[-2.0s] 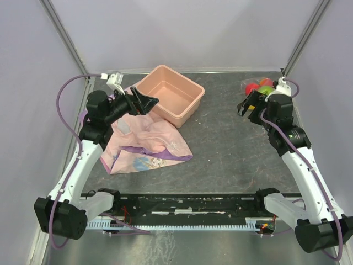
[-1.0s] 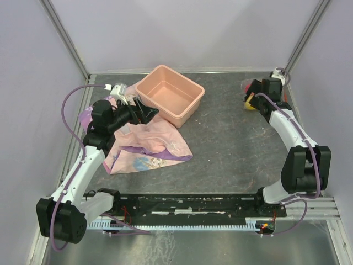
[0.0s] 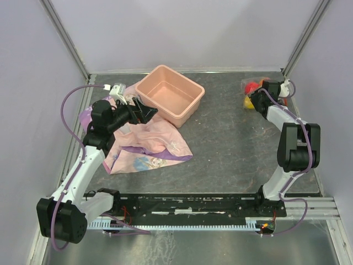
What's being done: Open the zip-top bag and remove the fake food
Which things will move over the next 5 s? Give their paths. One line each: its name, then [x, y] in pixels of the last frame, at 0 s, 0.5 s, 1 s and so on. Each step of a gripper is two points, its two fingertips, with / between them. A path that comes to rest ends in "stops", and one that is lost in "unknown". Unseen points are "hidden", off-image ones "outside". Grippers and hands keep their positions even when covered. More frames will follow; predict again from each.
clear zip-top bag with orange zipper: [264, 95] [258, 102] [237, 119] [217, 137] [202, 150] [202, 150] [202, 150] [202, 150] [202, 149] [208, 145] [218, 136]
dark green fake avocado: hidden hidden hidden hidden hidden hidden [218, 145] [218, 145] [218, 144] [219, 138] [220, 125]
light green fake apple: hidden [263, 100] [236, 119] [209, 138] [190, 152] [190, 151] [191, 151] [191, 151] [191, 151] [195, 151] [211, 149]
red fake apple: [252, 88] [247, 94] [226, 109] [206, 123] [191, 133] [191, 133] [191, 133] [191, 133] [191, 133] [195, 131] [205, 127]
red-orange fake mango: [266, 84] [261, 92] [241, 110] [221, 128] [207, 140] [207, 140] [207, 140] [207, 140] [207, 140] [206, 136] [210, 130]
yellow fake fruit: [250, 102] [249, 107] [224, 121] [200, 136] [183, 147] [183, 147] [183, 147] [183, 147] [183, 147] [189, 146] [196, 145]
dark purple fake fruit: hidden hidden hidden hidden [210, 160] [210, 160] [210, 160] [210, 160] [210, 159] [214, 154] [225, 143]
robot's left gripper: [144, 108]/[156, 109] [143, 108]/[156, 109] [145, 107]/[157, 109] [146, 107]/[158, 111] [153, 110]/[163, 114] [181, 146]/[190, 151] [187, 151]/[200, 155] [186, 148]/[199, 152] [185, 148]/[198, 152] [184, 148]/[197, 152] [178, 145]/[192, 151]
robot's right gripper: [251, 95]/[255, 102] [256, 104]/[256, 104] [233, 119]/[233, 119] [175, 155]/[183, 149] [190, 146]/[203, 134] [225, 136]/[238, 140] [228, 146]/[234, 153] [226, 150]/[229, 153] [225, 148]/[226, 149] [226, 146]/[226, 146] [234, 119]/[234, 119]

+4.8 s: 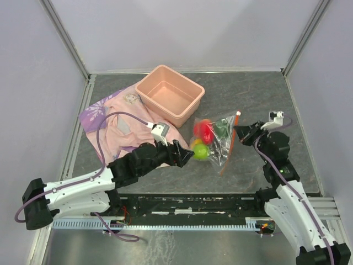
clear zip-top bag with orange zipper: [214, 140] [224, 130] [216, 139] [208, 150] [205, 152] [203, 153] [201, 153] [199, 150] [197, 154] stops
dark green fake avocado: [221, 129] [219, 120] [207, 134] [197, 151] [195, 154] [194, 153] [193, 152] [192, 147] [194, 156] [195, 158] [196, 160]
light green fake apple: [200, 152] [224, 146] [222, 151] [219, 158] [216, 160] [214, 161] [211, 161] [212, 154] [207, 160] hidden hidden
red fake apple: [201, 129] [211, 124] hidden hidden hidden hidden hidden hidden hidden hidden hidden
red-orange fake mango: [206, 131] [214, 129] [207, 142] [201, 157] [197, 160] [194, 160] [191, 160] [191, 156] [190, 162] stops
yellow fake fruit: [196, 145] hidden hidden [191, 142] [190, 142] [189, 143] [188, 143] hidden [193, 144] hidden hidden
dark purple fake fruit: [219, 148] [233, 137] [224, 144] [214, 155] [212, 158] [210, 159] [208, 160] [210, 148] [211, 158] stops
robot's left gripper: [180, 147]/[193, 151] [173, 140]/[186, 152] [169, 148]/[179, 164] [172, 150]/[180, 165] [182, 142]/[187, 154] [186, 150]/[186, 150] [183, 146]/[183, 146] [181, 145]/[181, 145] [184, 151]/[184, 151] [187, 155]/[187, 155] [187, 155]/[187, 155]
robot's right gripper: [235, 126]/[235, 126] [222, 112]/[222, 112] [198, 143]/[198, 143] [197, 151]/[197, 151] [197, 151]/[197, 151] [199, 150]/[200, 146] [206, 154]/[208, 149] [211, 139]/[211, 139] [203, 156]/[209, 142] [187, 156]/[189, 141] [184, 153]/[185, 143]

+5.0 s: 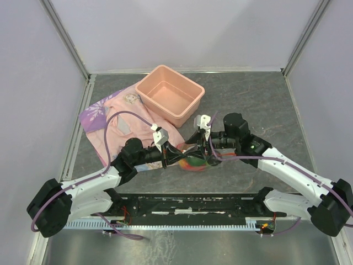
clear zip-top bag with orange zipper: [199, 156] [199, 156] [199, 156] [199, 156] [197, 155] [196, 155] [194, 153] [191, 152] [188, 150] stops
dark green fake avocado: [196, 160] [196, 160] [196, 160] [196, 160] [194, 156] [193, 154] [191, 151] [187, 148] [183, 145] [181, 144] [180, 144]
light green fake apple: hidden hidden hidden hidden [206, 162] [206, 162] [205, 163] [202, 163] [198, 163] [196, 163] [195, 162]
red-orange fake mango: [191, 164] [191, 164] [191, 164] [191, 164] [188, 161] [186, 159] [183, 157] [180, 155] [177, 154] [174, 153] [174, 153]
dark purple fake fruit: [213, 159] [213, 159] [213, 159] [213, 159] [212, 159] [210, 159] [208, 158] [204, 156] [199, 154] [196, 153] [195, 153]
robot's left gripper: [187, 155]/[187, 155] [188, 156]/[188, 156] [188, 155]/[188, 155] [188, 154]/[188, 154] [183, 146]/[183, 146] [179, 143]/[179, 143] [176, 139]/[176, 139] [170, 133]/[170, 133] [165, 130]/[165, 130] [162, 129]/[162, 129] [161, 129]/[161, 129]
robot's right gripper: [184, 153]/[185, 143] [184, 151]/[184, 148] [184, 152]/[184, 149] [184, 151]/[184, 151] [190, 147]/[190, 147] [195, 146]/[195, 146] [200, 144]/[200, 144] [202, 143]/[202, 143] [202, 143]/[202, 143] [206, 146]/[206, 146] [212, 150]/[212, 150]

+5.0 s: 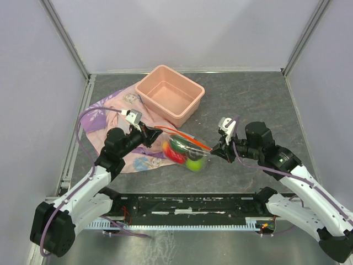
clear zip-top bag with orange zipper: [185, 149] [187, 149] [190, 153] [191, 155] [191, 155] [191, 155] [191, 154] [191, 154] [198, 145] [210, 128] [204, 138]
dark green fake avocado: [180, 144] [181, 144] [185, 150] [185, 152] [185, 152] [185, 152] [185, 152] [185, 151] [190, 146] [203, 133] [198, 143]
light green fake apple: [195, 162] [195, 163] [196, 167] [196, 167] [196, 167] [196, 167] [196, 167] [196, 167] [204, 158] [222, 134] [217, 142]
red-orange fake mango: [174, 153] [174, 152] [176, 156] [176, 157] [176, 157] [176, 157] [176, 157] [176, 157] [184, 148] [201, 124] [194, 133]
yellow fake fruit: hidden hidden hidden hidden hidden hidden hidden hidden [193, 134] [207, 115] hidden
dark purple fake fruit: [195, 153] [196, 153] [200, 161] [200, 163] [200, 163] [200, 163] [200, 163] [202, 163] [208, 153] [214, 129] hidden
robot's left gripper: [161, 129]/[161, 129] [164, 129]/[164, 129] [171, 134]/[171, 134] [172, 136]/[172, 136] [172, 136]/[172, 136] [172, 136]/[172, 136] [172, 136]/[172, 136] [172, 136]/[172, 136] [164, 127]/[171, 132] [162, 131]/[169, 133] [165, 135]/[171, 137]
robot's right gripper: [211, 150]/[211, 150] [213, 156]/[216, 152] [192, 144]/[198, 134] [181, 139]/[186, 131] [178, 139]/[182, 133] [182, 139]/[185, 135] [188, 138]/[189, 137] [191, 140]/[191, 140] [198, 125]/[198, 125] [212, 106]/[212, 106] [205, 123]/[205, 123]

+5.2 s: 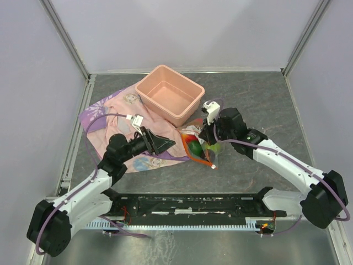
dark green fake avocado: [195, 148] [195, 147] [196, 147] [196, 148] [196, 148] hidden hidden hidden hidden [188, 146] [183, 143]
light green fake apple: [213, 147] [213, 147] [213, 147] [213, 148] [213, 148] [213, 150] [215, 150] [216, 151] [216, 152] stops
dark purple fake fruit: hidden [210, 154] [209, 154] [209, 155] [206, 156] [204, 158] [204, 160] stops
robot's left gripper: [169, 139]/[175, 142] [184, 148]/[190, 151] [188, 147]/[196, 150] [188, 142]/[200, 145] [186, 141]/[199, 144] [187, 142]/[201, 146] [186, 144]/[200, 148] [187, 146]/[200, 149] [187, 145]/[198, 148] [184, 146]/[194, 150] [177, 143]/[187, 146]

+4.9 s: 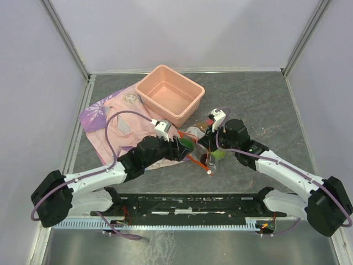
dark green fake avocado: [185, 146] [176, 138] [171, 129] [171, 119] [174, 103] [186, 101] [179, 107] [178, 109] stops
robot's left gripper: [179, 145]/[190, 148] [171, 137]/[181, 140] [167, 129]/[176, 129] [167, 121]/[176, 119] [169, 105]/[179, 103] [158, 89]/[173, 82] [152, 91]/[168, 83] [156, 107]/[170, 102] [170, 134]/[177, 138] [186, 151]/[191, 154] [194, 158]/[199, 159]

